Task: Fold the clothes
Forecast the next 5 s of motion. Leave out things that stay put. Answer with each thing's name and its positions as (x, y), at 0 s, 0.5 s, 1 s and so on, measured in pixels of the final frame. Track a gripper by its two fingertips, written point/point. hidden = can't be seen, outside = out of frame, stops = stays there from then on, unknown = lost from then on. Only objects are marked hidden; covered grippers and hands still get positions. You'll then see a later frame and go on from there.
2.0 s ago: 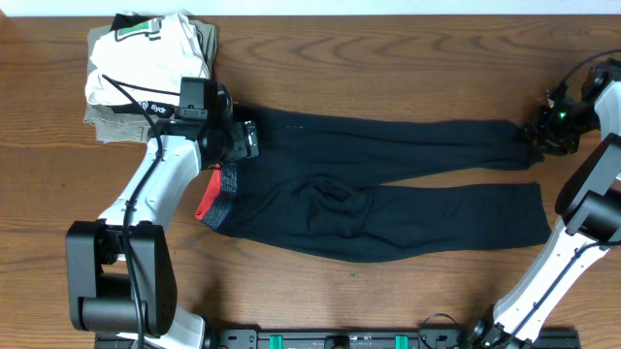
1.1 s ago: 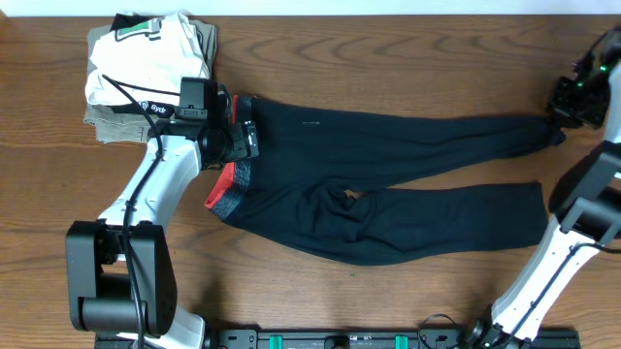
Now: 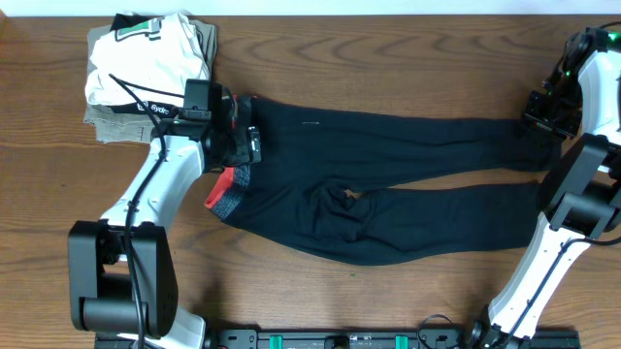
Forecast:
robot's left gripper: (222, 155)/(261, 149) (215, 164)/(257, 159) (197, 176)/(246, 169) (195, 197)/(244, 186) (190, 209)/(234, 192) (204, 202)/(245, 189) (205, 194)/(246, 186) (203, 215)/(244, 199) (204, 225)/(240, 198) (219, 220)/(244, 198) (227, 215)/(239, 204)
robot's right gripper: (520, 136)/(536, 144) (525, 134)/(546, 144) (499, 153)/(526, 161) (466, 200)/(515, 224) (469, 219)/(510, 253) (474, 230)/(513, 268) (470, 243)/(508, 282) (476, 241)/(511, 282) (482, 231)/(514, 273) (485, 230)/(517, 272) (495, 230)/(525, 274)

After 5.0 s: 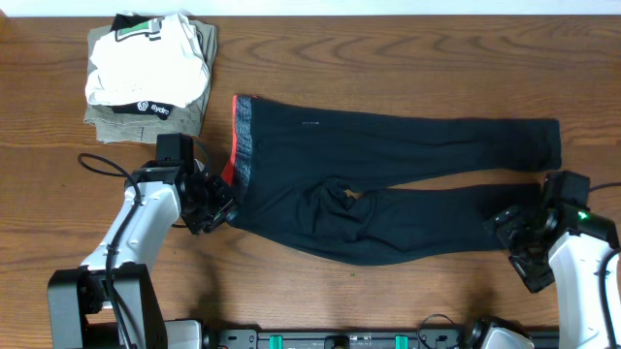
dark leggings with red waistband: (368, 180) (368, 180) (368, 180) (368, 180) (368, 180) (368, 180) (368, 181) (367, 182) (365, 185) (362, 190) (361, 193)
robot's left gripper: (227, 215)/(239, 204) (229, 214)/(238, 206) (229, 216)/(238, 208) (229, 216)/(237, 209) (229, 216)/(238, 210) (230, 216)/(237, 210) (230, 216)/(237, 210) (230, 216)/(237, 210) (233, 217)/(234, 216) (229, 216)/(230, 215) (227, 231)/(228, 230)
robot's right gripper: (495, 230)/(525, 274) (522, 231)/(544, 277) (522, 228)/(540, 267) (532, 230)/(544, 257) (537, 222)/(549, 248) (547, 220)/(557, 242) (536, 224)/(551, 253) (531, 229)/(544, 255) (537, 241)/(537, 241) (524, 259)/(524, 259) (552, 250)/(552, 250)

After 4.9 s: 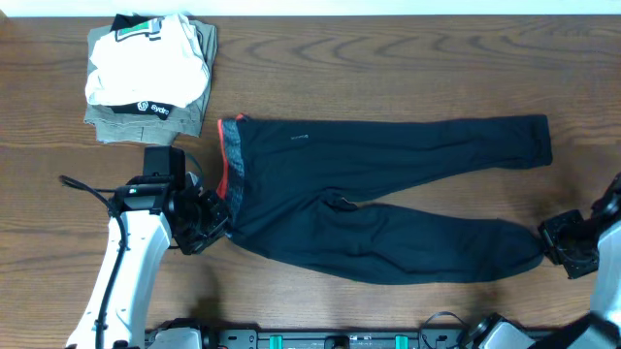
dark leggings with red waistband: (360, 195) (364, 184) (365, 173) (362, 163) (358, 152) (355, 148) (352, 145) (350, 144) stops
robot's left gripper: (229, 228)/(230, 227) (217, 213)/(218, 212) (214, 188)/(215, 188) (210, 152)/(210, 151) (205, 127)/(206, 126) (196, 112)/(197, 112) (191, 102)/(195, 98) (177, 110)/(200, 88) (211, 119)/(235, 108) (236, 156)/(263, 150) (238, 149)/(251, 146)
robot's right gripper: (550, 250)/(550, 250) (574, 231)/(575, 231) (577, 205)/(577, 205) (556, 159)/(556, 160) (548, 149)/(548, 149) (541, 148)/(541, 148) (533, 136)/(535, 139) (527, 127)/(543, 151) (494, 115)/(512, 127) (449, 138)/(462, 142) (449, 144)/(449, 144)

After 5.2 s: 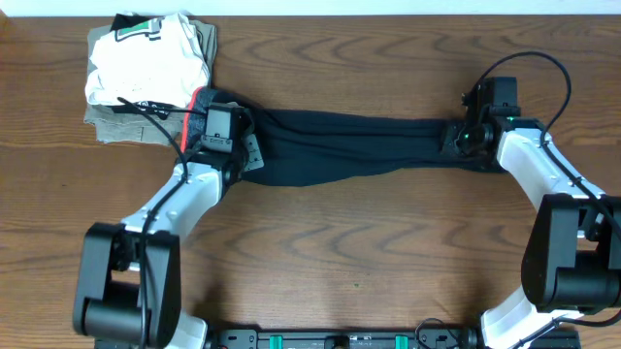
robot's left gripper: (243, 150)/(250, 148) (247, 162)/(248, 162) (245, 175)/(246, 174) (243, 184)/(244, 184) (258, 189)/(258, 189) (225, 179)/(265, 166) (193, 188)/(231, 162) (195, 192)/(232, 166) (198, 198)/(235, 172) stops
robot's right gripper: (448, 142)/(448, 142) (448, 149)/(448, 149) (459, 159)/(459, 159) (476, 169)/(476, 169) (487, 181)/(487, 181) (444, 135)/(473, 141) (358, 126)/(384, 119) (337, 151)/(356, 142) (341, 153)/(359, 145) (343, 158)/(359, 150) (339, 160)/(355, 149)

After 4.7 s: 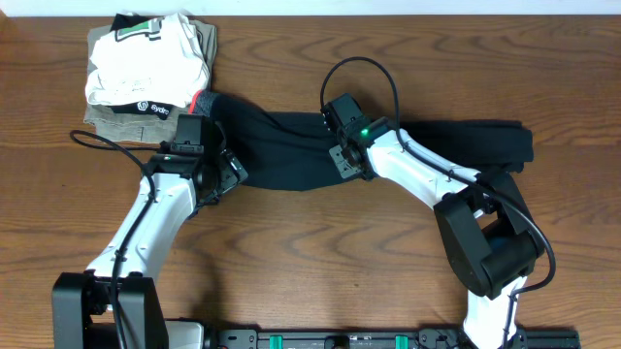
robot's left gripper: (198, 198)/(235, 172) (198, 198)/(235, 172) (198, 198)/(235, 172) (198, 197)/(235, 172) (198, 197)/(235, 172) (198, 197)/(235, 172) (198, 197)/(235, 172) (198, 197)/(235, 172) (232, 143)/(273, 134) (250, 126)/(289, 121) (245, 135)/(283, 128)
robot's right gripper: (347, 160)/(362, 153) (336, 163)/(351, 150) (340, 160)/(355, 148) (339, 160)/(354, 149) (344, 158)/(349, 154) (343, 141)/(343, 141) (358, 114)/(358, 114) (351, 122)/(371, 112) (349, 133)/(354, 131) stops

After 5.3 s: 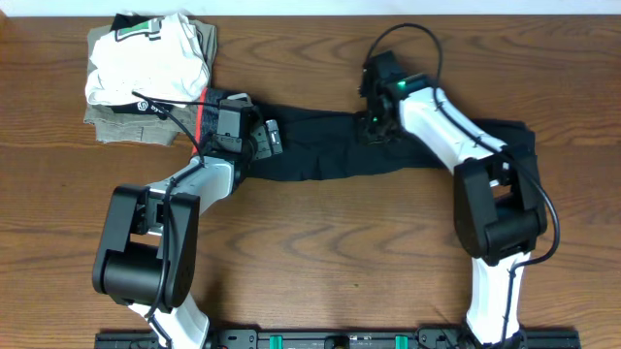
dark leggings with red waistband: (350, 142) (338, 146) (332, 148) (332, 148) (333, 146) stops
robot's left gripper: (234, 138)/(273, 130) (214, 142)/(252, 131) stops
robot's right gripper: (368, 138)/(374, 137) (419, 138)/(422, 138) (439, 107)/(442, 107) (356, 139)/(356, 139) (360, 155)/(361, 154) (393, 131)/(395, 131) (451, 125)/(454, 125) (529, 138)/(531, 138) (513, 117)/(513, 117) (398, 106)/(403, 106) (364, 140)/(370, 139)

